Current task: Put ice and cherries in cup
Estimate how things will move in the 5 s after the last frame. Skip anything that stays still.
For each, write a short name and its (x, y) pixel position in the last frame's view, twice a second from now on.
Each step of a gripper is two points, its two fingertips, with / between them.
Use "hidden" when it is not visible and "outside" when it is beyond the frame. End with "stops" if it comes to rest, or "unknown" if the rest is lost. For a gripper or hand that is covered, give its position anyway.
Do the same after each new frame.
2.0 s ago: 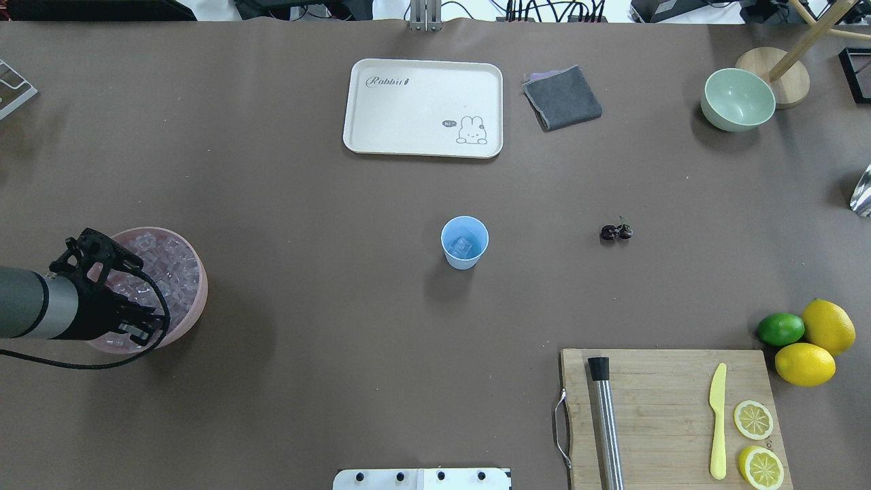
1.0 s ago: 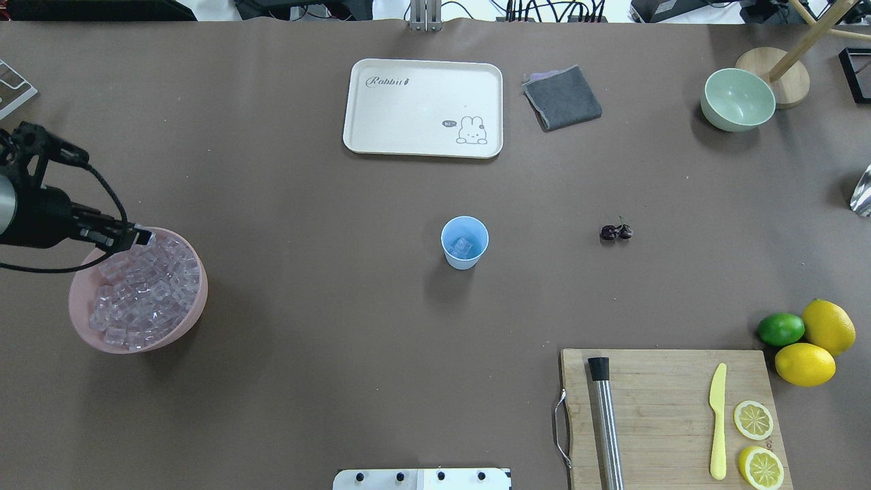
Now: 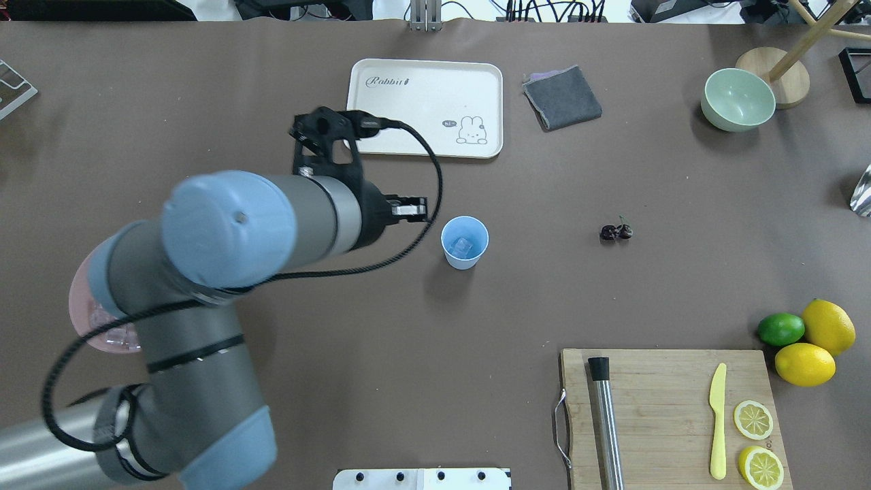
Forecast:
clear ice cube: (421, 210) (486, 226) (491, 230) hidden hidden (453, 246) stops
robot's left gripper: (393, 201)/(407, 201) (457, 218)/(471, 217) (459, 218)/(472, 217) (450, 220)/(475, 220) (431, 219)/(488, 219) (363, 181)/(426, 183) (231, 114)/(300, 118) (151, 86)/(223, 88) (125, 92)/(200, 92) (121, 99)/(196, 93) (124, 100)/(199, 93)
robot's right gripper: outside outside outside outside outside outside (729, 174)/(774, 167) (610, 217)/(654, 200) (582, 244)/(614, 210) (594, 234)/(619, 196) (604, 225)/(625, 189)

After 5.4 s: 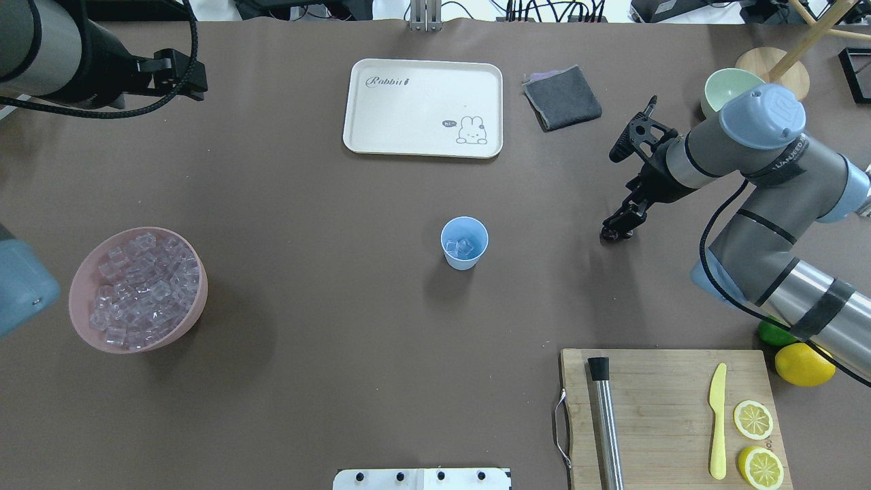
pair of dark cherries: (616, 231) (616, 231) (616, 231) (616, 231) (618, 230) (617, 210) (558, 209) (494, 210) (482, 225) (474, 242) (467, 257)
robot's left gripper: (125, 98)/(199, 91) (127, 98)/(197, 92) (127, 98)/(197, 92) (125, 98)/(195, 92) (122, 98)/(191, 91) (121, 98)/(190, 91) (108, 95)/(178, 90) (64, 116)/(140, 117) (9, 136)/(84, 145) outside/(74, 145) outside/(70, 142)
robot's right gripper: (605, 226)/(626, 192) (605, 230)/(622, 201) (610, 231)/(625, 207) (614, 228)/(623, 215) (617, 221)/(617, 221) (614, 206)/(615, 205) (583, 179)/(583, 178) (496, 198)/(496, 198) (470, 215)/(471, 214) (460, 244)/(461, 243) (461, 246)/(462, 246)

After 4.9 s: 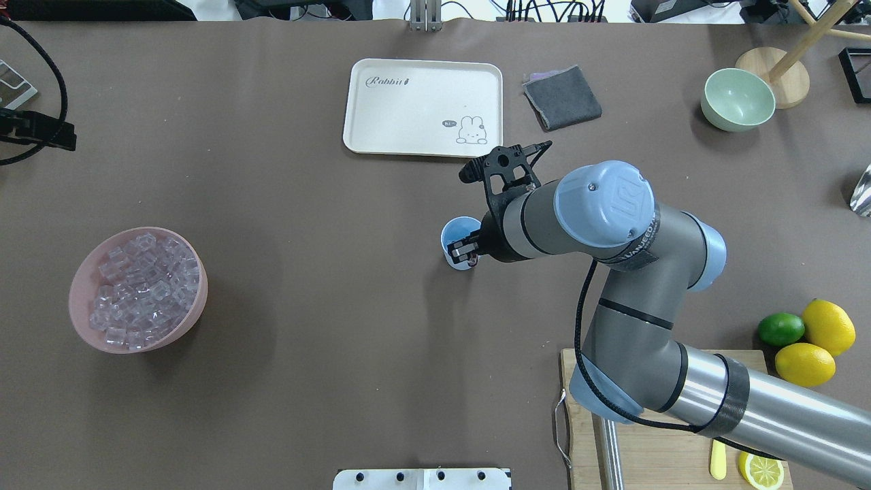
robot's left gripper: outside/(70, 142) outside/(70, 142) outside/(71, 141) (5, 128)/(79, 137) (15, 119)/(88, 128) (26, 120)/(95, 129) outside outside outside outside outside
robot's right gripper: (461, 247)/(462, 247) (463, 241)/(464, 241) (465, 238)/(466, 238) (456, 236)/(469, 232) (448, 228)/(493, 216) (514, 189)/(570, 180) (700, 157)/(761, 136) outside outside outside outside

